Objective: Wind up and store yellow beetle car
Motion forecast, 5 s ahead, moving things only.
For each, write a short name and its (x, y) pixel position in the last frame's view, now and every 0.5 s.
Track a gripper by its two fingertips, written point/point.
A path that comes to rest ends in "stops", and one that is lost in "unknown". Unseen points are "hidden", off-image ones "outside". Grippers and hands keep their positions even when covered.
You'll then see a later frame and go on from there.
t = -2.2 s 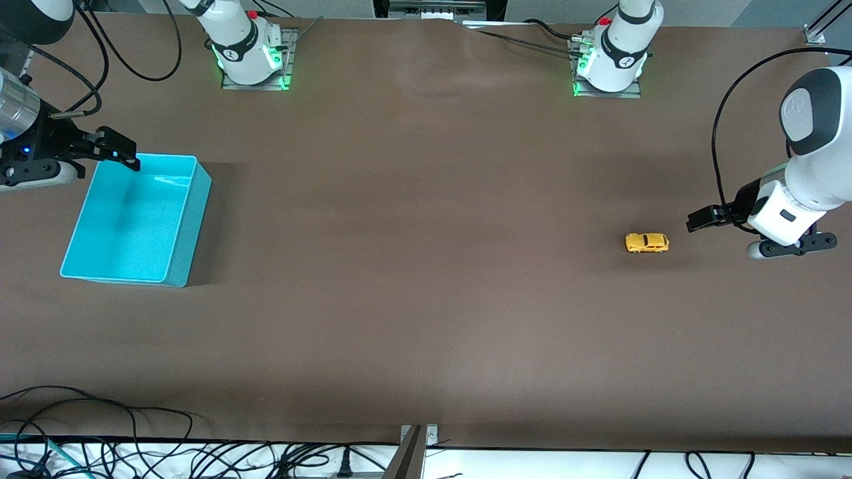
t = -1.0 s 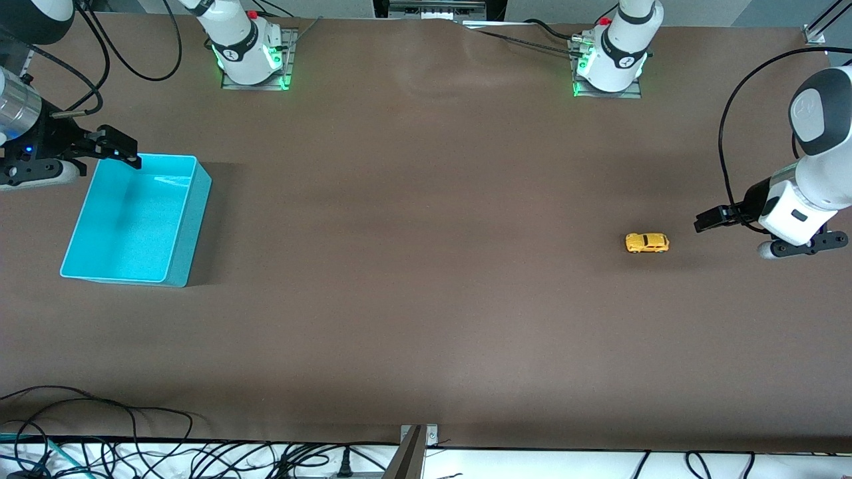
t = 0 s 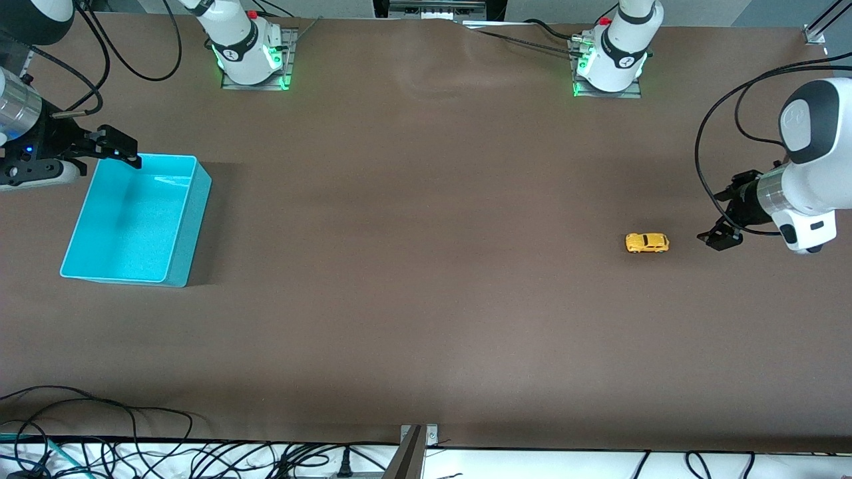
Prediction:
yellow toy beetle car: (647, 242) (647, 242) (647, 242) (647, 242) (647, 242) (647, 243) (638, 246) (606, 243) (592, 238) (618, 239) (647, 240)
robot's left gripper: (700, 237)/(715, 200) (682, 247)/(679, 209) (658, 246)/(653, 211) (656, 256)/(651, 223) (657, 259)/(651, 226) (654, 258)/(648, 230) (646, 255)/(642, 240) (598, 249)/(595, 233) (591, 246)/(588, 231) (620, 247)/(618, 232) (656, 249)/(654, 233)

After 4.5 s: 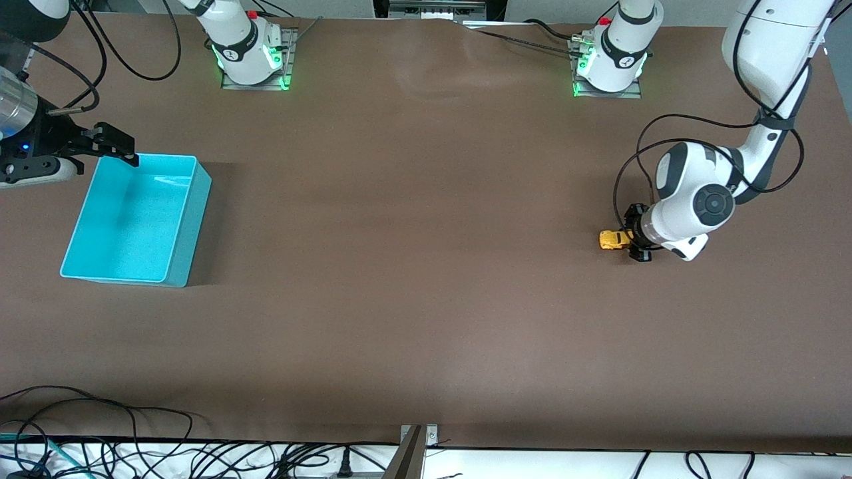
yellow toy beetle car: (620, 239) (649, 240) (664, 241) (659, 241) (616, 242) (487, 249) (327, 269) (209, 290) stops
robot's left gripper: (623, 247)/(620, 232) (659, 249)/(657, 233) (668, 249)/(666, 234) (666, 251)/(663, 230) (664, 254)/(660, 226) (670, 260)/(666, 232) (695, 271)/(701, 241) (728, 280)/(746, 245) (733, 283)/(757, 250) (728, 270)/(764, 245) (714, 253)/(757, 235)
robot's right gripper: (84, 169)/(134, 162) (84, 169)/(134, 162) (86, 170)/(136, 163) (88, 171)/(137, 164) (88, 171)/(137, 164) (88, 172)/(138, 164) (88, 172)/(138, 164) (88, 172)/(138, 164) (96, 176)/(144, 168) (125, 203)/(170, 192) (150, 242)/(188, 217)

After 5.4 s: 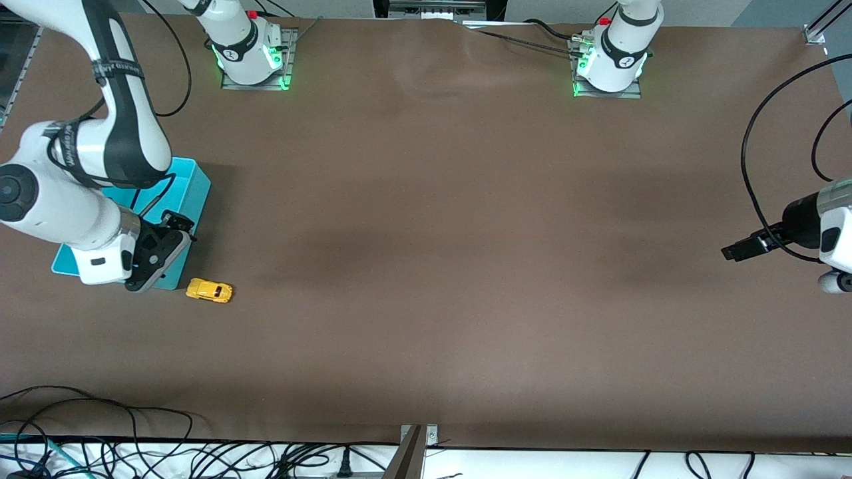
yellow toy beetle car: (209, 290) (209, 290) (209, 290) (209, 290) (209, 290) (209, 290) (209, 289) (205, 271) (179, 236) (136, 207) (134, 192)
robot's right gripper: (162, 273)/(190, 240) (187, 297)/(200, 261) (194, 302)/(203, 267) (195, 303)/(204, 269) (198, 305)/(207, 272) (204, 302)/(209, 277) (206, 300)/(209, 284) (204, 278)/(207, 260) (176, 246)/(177, 227) (123, 215)/(118, 198) (134, 199)/(127, 185)

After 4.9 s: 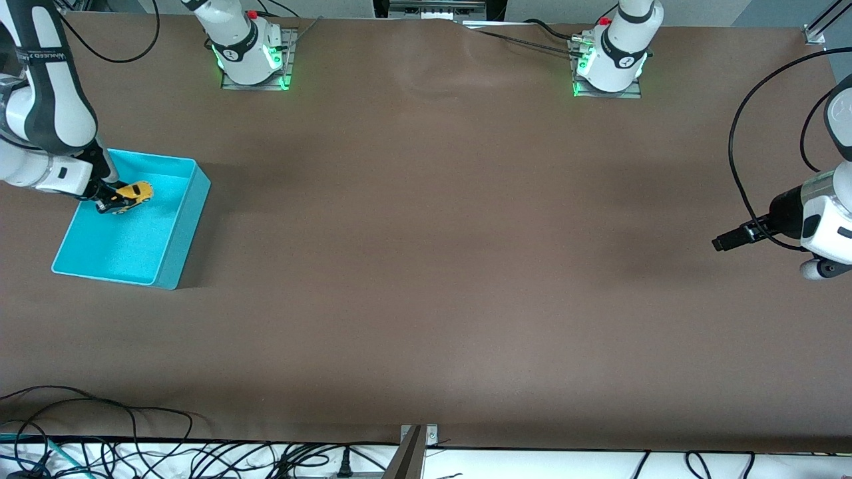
robot's left gripper: (716, 245)/(755, 229) (715, 244)/(754, 228) (714, 243)/(754, 228) (714, 243)/(753, 227) (714, 243)/(753, 227) (710, 241)/(750, 226) (711, 240)/(751, 225) (712, 234)/(753, 221) (737, 236)/(778, 223) (737, 238)/(779, 225) (742, 240)/(786, 227)
robot's right gripper: (131, 202)/(125, 188) (137, 194)/(130, 181) (142, 192)/(135, 180) (141, 194)/(131, 173) (138, 204)/(125, 176) (127, 224)/(120, 190) (109, 222)/(134, 185) (116, 199)/(159, 175) (115, 171)/(163, 162) (101, 158)/(150, 153) (97, 158)/(147, 154)

